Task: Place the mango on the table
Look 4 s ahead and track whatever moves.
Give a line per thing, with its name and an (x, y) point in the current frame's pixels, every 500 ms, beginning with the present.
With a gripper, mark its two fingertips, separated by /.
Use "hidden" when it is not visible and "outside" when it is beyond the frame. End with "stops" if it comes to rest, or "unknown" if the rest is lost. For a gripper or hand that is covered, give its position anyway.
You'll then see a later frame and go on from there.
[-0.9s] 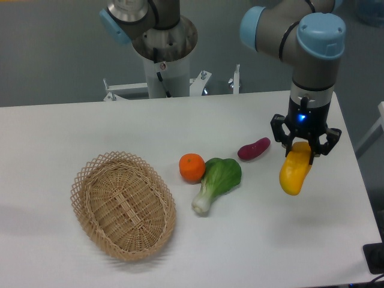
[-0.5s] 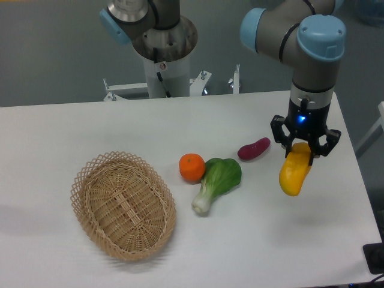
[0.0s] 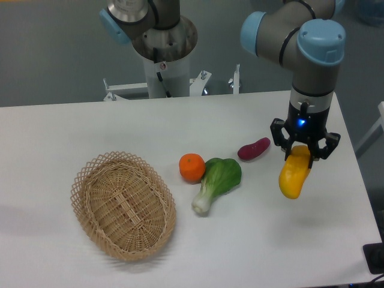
yellow mango: (295, 172) (297, 183) (290, 212) (273, 222) (265, 223) (266, 227) stops
gripper: (302, 164)/(286, 159) (303, 174)/(288, 169) (298, 205)/(283, 201) (282, 216)/(269, 210) (272, 215)/(259, 208) (287, 216)/(257, 201) (298, 211)/(266, 198) (331, 176)/(293, 167) (346, 128)/(311, 115)

